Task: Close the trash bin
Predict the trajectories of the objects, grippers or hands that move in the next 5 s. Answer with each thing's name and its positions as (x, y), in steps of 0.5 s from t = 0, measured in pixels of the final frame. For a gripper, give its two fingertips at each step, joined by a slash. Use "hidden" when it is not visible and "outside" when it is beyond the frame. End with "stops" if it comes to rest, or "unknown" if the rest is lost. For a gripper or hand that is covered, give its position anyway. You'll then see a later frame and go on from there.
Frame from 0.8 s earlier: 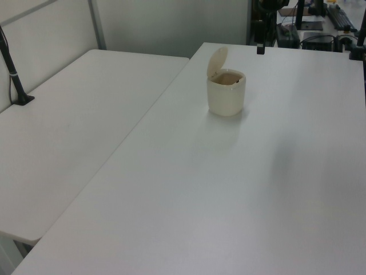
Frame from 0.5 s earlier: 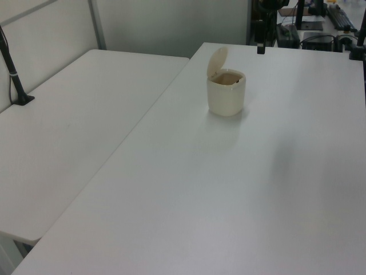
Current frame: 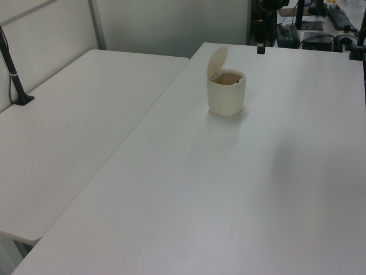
cream trash bin lid: (217, 62) (217, 62) (217, 62) (217, 62) (217, 62) (217, 62) (217, 62) (223, 66) (225, 74) (226, 77) (227, 78)
gripper: (269, 41)/(262, 53) (268, 43)/(262, 54) (265, 51)/(265, 52) (254, 47)/(254, 48) (231, 39)/(231, 39) (218, 35)/(218, 35) (216, 41)/(216, 41) (227, 58)/(227, 58) (232, 73)/(232, 73) (233, 78)/(233, 78) (235, 79)/(235, 80)

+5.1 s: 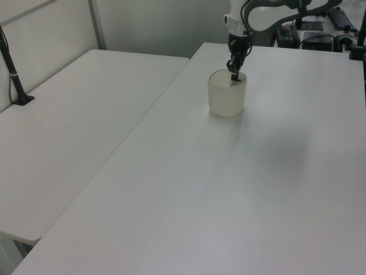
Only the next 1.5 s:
gripper: (235, 79)/(234, 80) (236, 68)/(236, 68) (252, 55)/(251, 56) (269, 43)/(266, 50)

